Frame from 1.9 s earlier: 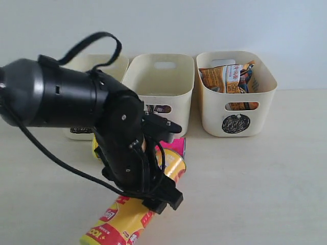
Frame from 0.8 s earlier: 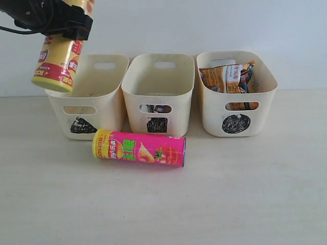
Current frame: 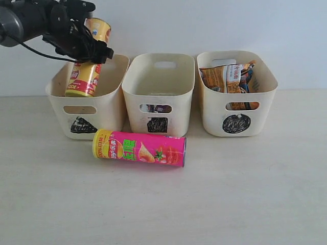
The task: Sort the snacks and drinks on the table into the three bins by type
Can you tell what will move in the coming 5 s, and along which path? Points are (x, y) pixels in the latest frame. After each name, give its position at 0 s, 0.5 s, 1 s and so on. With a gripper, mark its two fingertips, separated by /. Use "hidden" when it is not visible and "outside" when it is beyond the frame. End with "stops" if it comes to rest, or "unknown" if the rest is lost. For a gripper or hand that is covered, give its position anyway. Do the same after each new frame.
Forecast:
yellow chip can: (89, 59) (96, 104) stops
pink chip can: (139, 148) (139, 148) (139, 148) (139, 148) (139, 148) (139, 148) (139, 148) (139, 148) (136, 154) (129, 159) (128, 98)
robot's left gripper: (80, 54)/(103, 60) (73, 59)/(102, 67) (67, 64)/(68, 65) (88, 87)/(89, 88) (133, 118)/(133, 120) (149, 117)/(153, 153) (150, 134)/(147, 169) (148, 135)/(145, 168) (148, 144)/(144, 176) (145, 153)/(142, 177) (140, 100)/(147, 125)

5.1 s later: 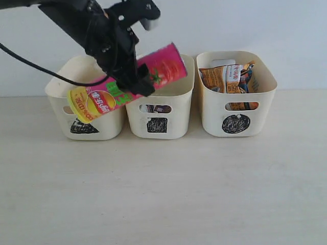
pink chip can: (128, 83) (106, 56) (89, 38) (87, 55) (86, 68) (86, 80) (85, 92) stops
robot's left gripper: (136, 73)/(149, 97) (79, 16)/(104, 28) (84, 27)/(108, 35) (79, 46)/(102, 53) (77, 50)/(105, 57) (80, 41)/(87, 44) (57, 52)/(59, 53) (22, 79)/(24, 80) outside outside outside

